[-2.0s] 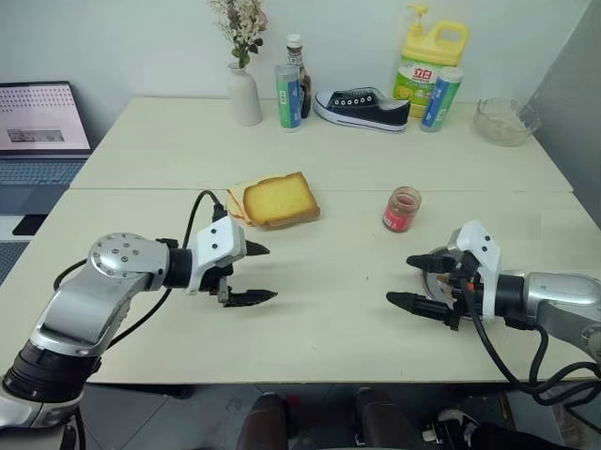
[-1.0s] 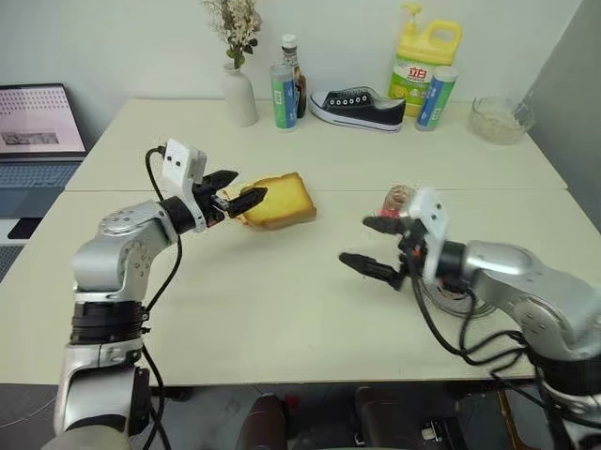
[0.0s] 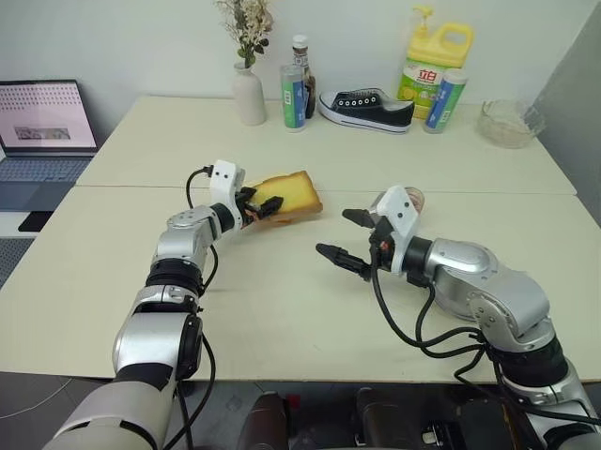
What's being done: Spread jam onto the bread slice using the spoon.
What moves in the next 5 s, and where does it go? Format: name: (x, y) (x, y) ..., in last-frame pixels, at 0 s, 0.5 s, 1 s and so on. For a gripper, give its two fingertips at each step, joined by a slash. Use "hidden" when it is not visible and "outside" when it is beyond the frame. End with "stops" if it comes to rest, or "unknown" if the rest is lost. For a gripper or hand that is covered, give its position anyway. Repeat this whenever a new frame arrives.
toasted bread slice: (285, 197) (283, 199) (283, 200) (295, 205) (300, 192) (318, 233) (345, 275) (358, 271) (358, 276) (358, 276) (353, 276)
left gripper: (284, 199)/(257, 190) (278, 191)/(251, 186) (277, 193)/(251, 190) (274, 200)/(269, 204) (276, 181)/(270, 188) (299, 208)/(292, 209) (331, 244)/(325, 239) (337, 245)/(329, 233) (321, 252)/(309, 221) (365, 266)/(361, 217) (384, 294)/(382, 242)
right gripper: (316, 247)/(342, 213) (317, 245)/(344, 212) (318, 247)/(346, 213) (323, 243)/(351, 211) (324, 242)/(352, 209) (362, 267)/(385, 227) (378, 307)/(397, 263) (388, 298)/(414, 261) (408, 292)/(437, 261) (515, 259)/(539, 256) (525, 262)/(528, 257)

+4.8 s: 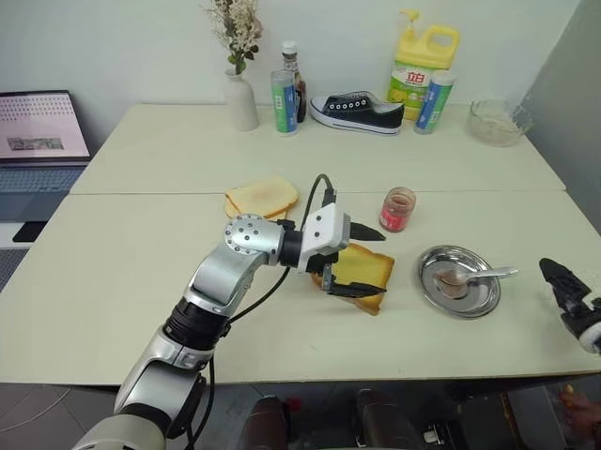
metal spoon: (475, 276) (475, 276) (476, 273) (476, 270) (477, 257) (450, 224) (424, 190) (411, 196) (416, 192) (425, 186) (428, 186)
left gripper: (387, 291)/(386, 238) (380, 298)/(377, 247) (380, 296)/(376, 245) (380, 295)/(376, 243) (377, 285)/(371, 234) (369, 259)/(358, 213) (361, 234)/(345, 193) (359, 229)/(342, 188) stops
right gripper: (541, 264)/(544, 259) (502, 259)/(504, 254) (499, 257)/(501, 253) (495, 256)/(498, 251) (489, 243)/(491, 238) (457, 208)/(460, 202) (425, 172)/(429, 167) (408, 180)/(412, 175) (415, 179)/(419, 173) (430, 173)/(433, 167) (434, 173)/(436, 167)

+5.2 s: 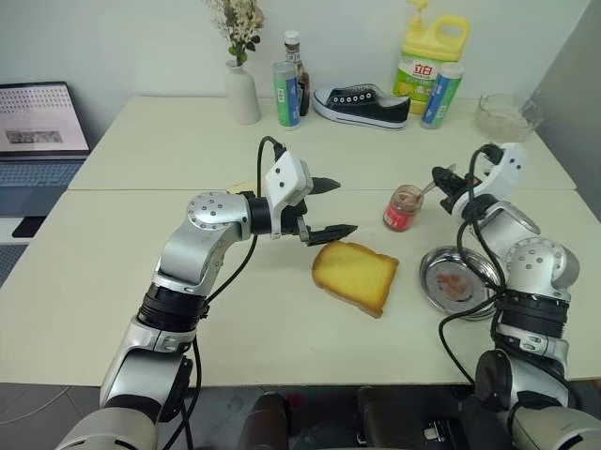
metal spoon: (427, 187) (417, 191) (420, 188) (423, 188) (427, 187) (431, 183) (449, 171) (357, 228) (368, 245) (379, 243) (366, 239)
left gripper: (358, 227)/(342, 185) (358, 227)/(342, 185) (358, 227)/(342, 185) (358, 228)/(342, 186) (358, 229)/(342, 187) (356, 232)/(340, 190) (339, 243)/(329, 199) (298, 307)/(300, 259) (303, 302)/(298, 255) (309, 299)/(303, 252) (313, 298)/(308, 252)
right gripper: (432, 173)/(435, 168) (418, 177)/(422, 172) (421, 174)/(425, 169) (430, 174)/(434, 168) (439, 174)/(442, 167) (446, 171)/(450, 164) (467, 158)/(470, 152) (361, 206)/(364, 201) (367, 225)/(372, 220) (379, 224)/(384, 220) (373, 221)/(376, 216)

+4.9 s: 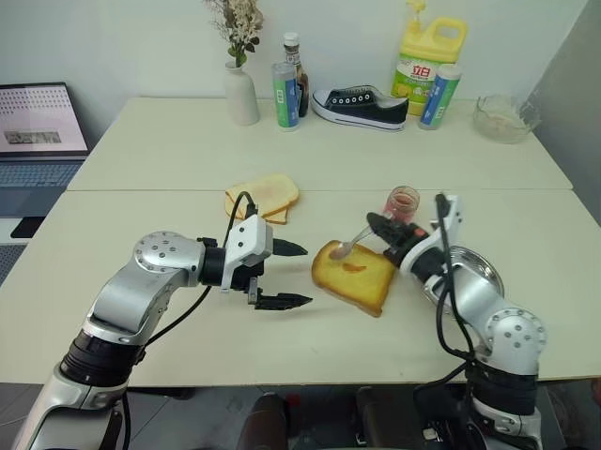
metal spoon: (361, 235) (389, 251) (369, 247) (372, 242) (386, 245) (392, 256) (430, 252) (472, 244) (486, 261) (483, 280) (479, 281)
left gripper: (313, 299)/(308, 252) (315, 296)/(309, 249) (316, 294)/(310, 247) (316, 294)/(310, 247) (319, 294)/(314, 247) (319, 295)/(315, 248) (336, 297)/(334, 248) (364, 299)/(366, 248) (380, 301)/(382, 251) (390, 297)/(389, 248) (361, 277)/(356, 231)
right gripper: (367, 217)/(370, 213) (397, 234)/(400, 229) (376, 230)/(378, 225) (377, 226)/(380, 221) (393, 229)/(397, 224) (399, 238)/(402, 233) (439, 235)/(442, 229) (484, 226)/(488, 220) (499, 246)/(503, 240) (493, 258)/(497, 252) (517, 250)/(521, 245)

